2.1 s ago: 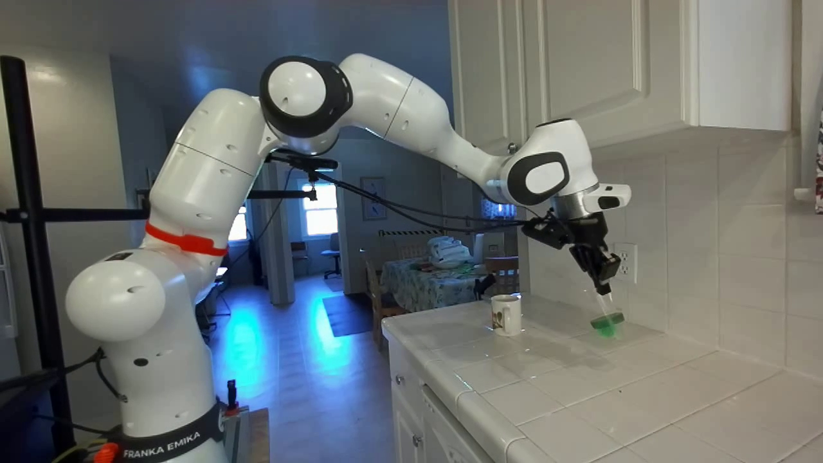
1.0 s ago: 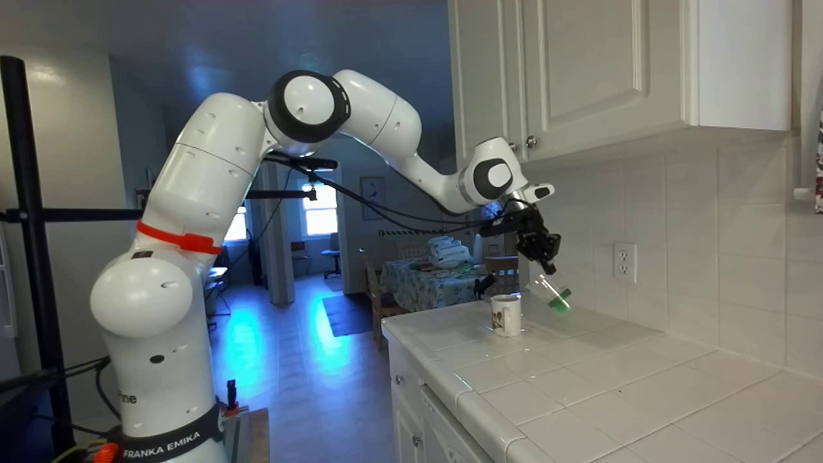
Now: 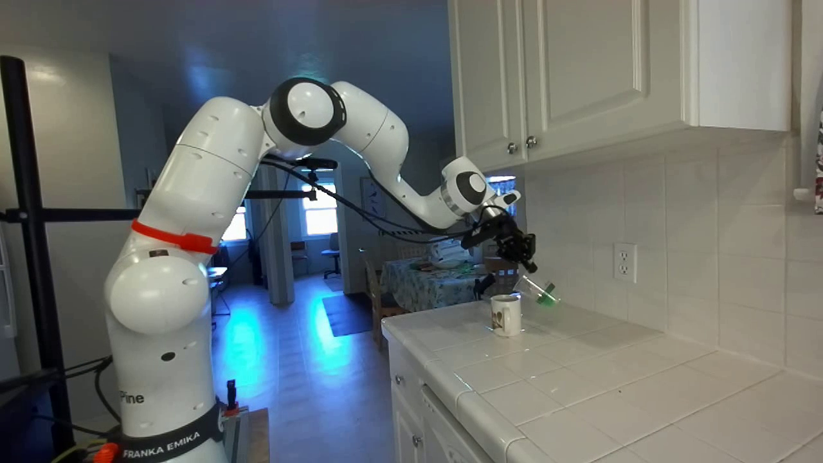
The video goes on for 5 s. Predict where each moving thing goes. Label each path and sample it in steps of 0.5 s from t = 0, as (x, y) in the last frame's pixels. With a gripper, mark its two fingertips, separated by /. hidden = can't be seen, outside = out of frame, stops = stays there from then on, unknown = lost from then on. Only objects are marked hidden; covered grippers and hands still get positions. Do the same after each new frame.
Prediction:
small green object: (545, 300) (545, 296) (547, 296) (545, 292) (544, 289) (542, 286) (541, 284) (540, 285) (539, 286) (527, 286) hidden
gripper: (536, 269)/(534, 269) (532, 267)/(531, 267) (534, 266)/(532, 267) (533, 263)/(531, 264) (526, 262)/(525, 263) (523, 258)/(522, 259) (520, 261)/(519, 263) stops

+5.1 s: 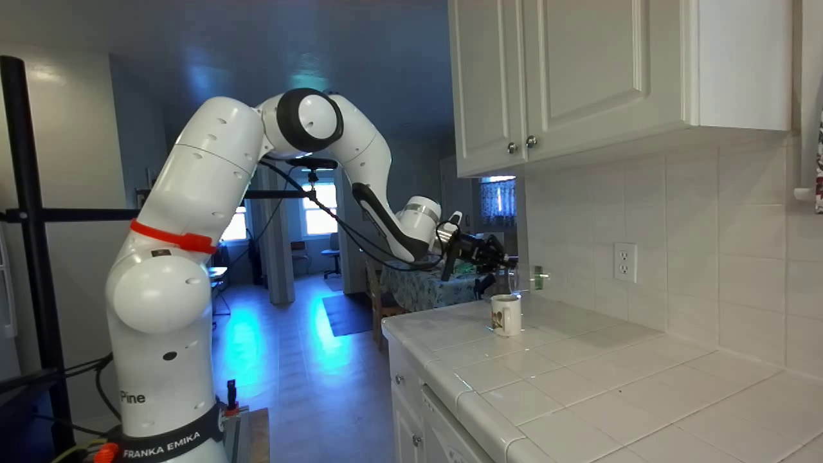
clear plastic cup with green band: (527, 278) (539, 281) (539, 304) (531, 320) (524, 320) (519, 322) (515, 326) (515, 332) (516, 336) (517, 339) (520, 342)
gripper: (516, 263)/(515, 264) (530, 264)/(529, 265) (538, 285)/(536, 285) (532, 301)/(530, 301) (528, 299)/(526, 299) (522, 304)/(520, 303) (522, 311)/(520, 310) (521, 319)/(520, 317) (524, 320)/(522, 318) (524, 325)/(522, 323) (543, 329)/(527, 315)

